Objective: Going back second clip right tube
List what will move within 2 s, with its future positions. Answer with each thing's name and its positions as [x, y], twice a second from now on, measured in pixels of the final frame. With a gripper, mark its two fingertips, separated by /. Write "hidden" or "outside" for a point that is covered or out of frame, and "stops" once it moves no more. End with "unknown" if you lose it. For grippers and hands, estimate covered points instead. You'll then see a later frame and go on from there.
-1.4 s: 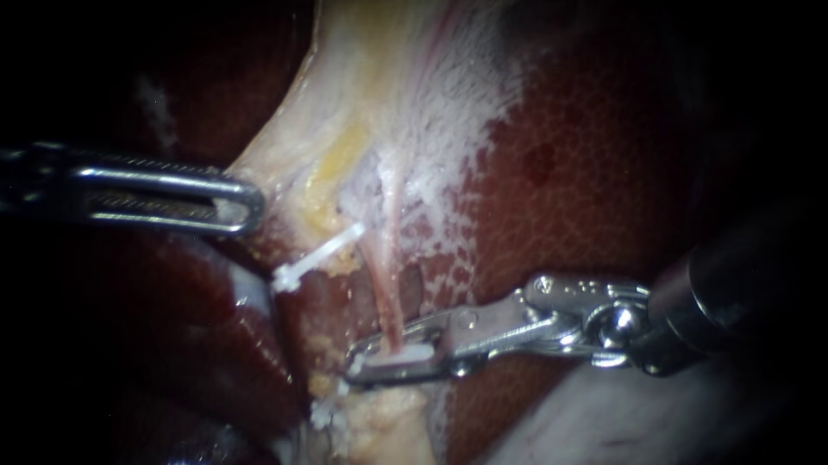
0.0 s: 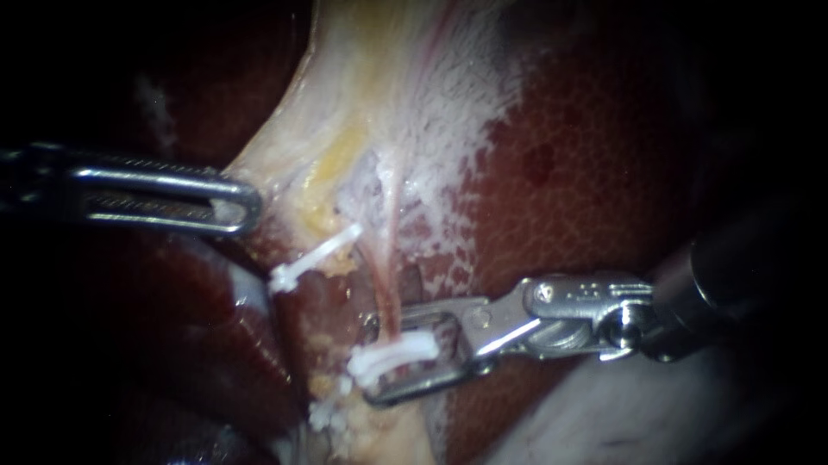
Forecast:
left gripper: [260, 212]/[252, 195] [258, 212]/[250, 195] [261, 209]/[254, 192] [279, 210]/[271, 194] [300, 216]/[292, 200]
right gripper: [367, 319]/[369, 399] [428, 287]/[432, 373] [475, 263]/[479, 354] [499, 252]/[501, 345] [499, 252]/[502, 345]

